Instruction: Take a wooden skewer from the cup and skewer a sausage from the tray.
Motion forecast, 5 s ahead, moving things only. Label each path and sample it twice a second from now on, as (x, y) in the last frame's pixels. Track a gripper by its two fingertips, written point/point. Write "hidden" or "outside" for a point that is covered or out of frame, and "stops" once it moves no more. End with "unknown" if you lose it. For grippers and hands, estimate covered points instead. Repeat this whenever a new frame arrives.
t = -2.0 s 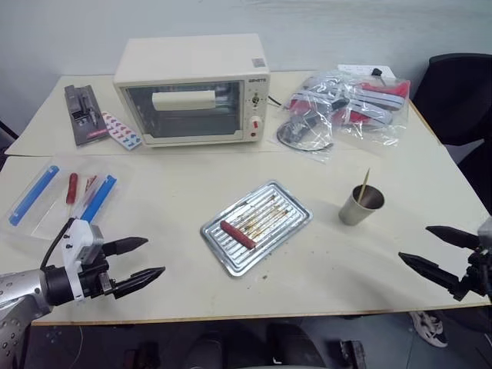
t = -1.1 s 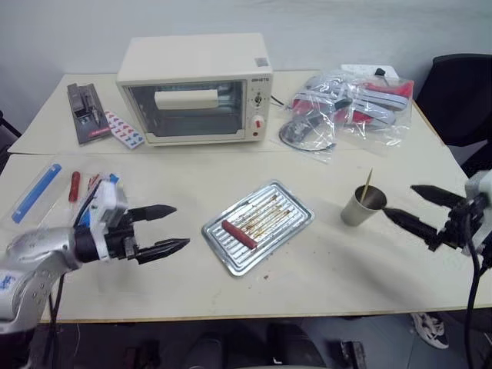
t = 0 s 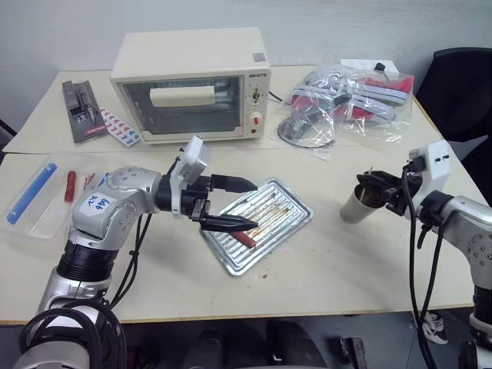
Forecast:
wooden skewer: (362, 192) (361, 191) (379, 132) (306, 141) (292, 143) (293, 137) (295, 132) (295, 131) (294, 131) stops
left gripper: (259, 224)/(258, 188) (259, 225)/(258, 188) (246, 212)/(236, 181) (284, 179)/(264, 151) (291, 168)/(277, 151) (294, 148)/(275, 135) (293, 143)/(279, 134) (293, 143)/(281, 135) (295, 141)/(282, 133) (298, 140)/(284, 131) (291, 137)/(282, 131)
right gripper: (357, 176)/(364, 172) (360, 175)/(364, 171) (394, 98)/(397, 94) (325, 110)/(328, 107) (314, 117)/(317, 114) (314, 113)/(317, 109) (317, 109)/(320, 105) (318, 108)/(321, 105) (317, 108)/(320, 105) stops

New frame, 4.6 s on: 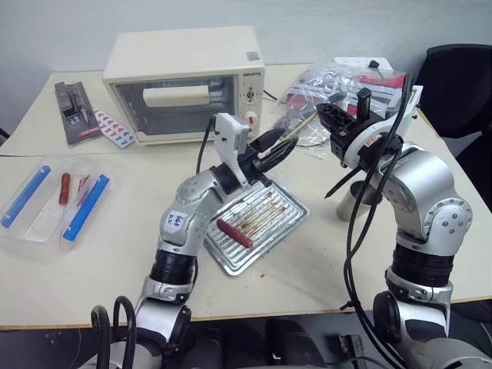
wooden skewer: (294, 131) (291, 128) (271, 137) (192, 185) (173, 192) (170, 185) (179, 189) (193, 199) (228, 232) (228, 227) (229, 226)
red sausage: (234, 233) (234, 233) (233, 233) (235, 234) (234, 234) (236, 231) (250, 223) (268, 219) (299, 231) stops
left gripper: (299, 138)/(285, 129) (289, 137)/(281, 131) (261, 146)/(258, 143) (180, 193)/(177, 189) (163, 199)/(160, 195) (163, 190)/(160, 186) (168, 194)/(166, 190) (179, 203)/(177, 198) (207, 232)/(208, 226) (206, 227)/(207, 221) (208, 226)/(209, 221)
right gripper: (316, 108)/(319, 105) (313, 106)/(321, 103) (303, 121)/(314, 115) (261, 196)/(274, 179) (235, 240)/(245, 224) (233, 236)/(239, 225) (248, 228)/(253, 218) (266, 224)/(270, 214) (301, 238)/(302, 224) stops

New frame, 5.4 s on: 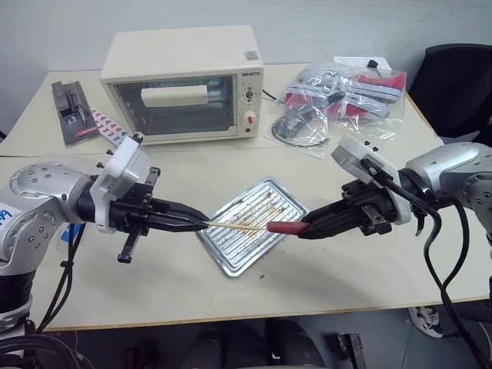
wooden skewer: (231, 225) (231, 224) (231, 223) (232, 221) (233, 219) (234, 217) (236, 216) (241, 216) (248, 219) (246, 214) (196, 184)
red sausage: (297, 228) (297, 227) (298, 226) (298, 224) (298, 224) (297, 224) (295, 223) (289, 222) (282, 224) (278, 214) (220, 171)
left gripper: (209, 226)/(211, 221) (209, 224)/(211, 219) (209, 223)/(210, 217) (209, 221)/(210, 216) (210, 220)/(211, 214) (211, 218)/(212, 212) (213, 217)/(214, 211) (219, 216)/(220, 211) (226, 218)/(227, 213) (221, 216)/(222, 211) (179, 199)/(177, 194)
right gripper: (298, 236)/(300, 221) (298, 235)/(300, 220) (298, 233)/(301, 219) (298, 232)/(301, 217) (298, 232)/(301, 217) (297, 232)/(301, 217) (295, 231)/(298, 216) (289, 231)/(293, 215) (281, 232)/(286, 217) (281, 234)/(277, 206) (265, 195)/(268, 153)

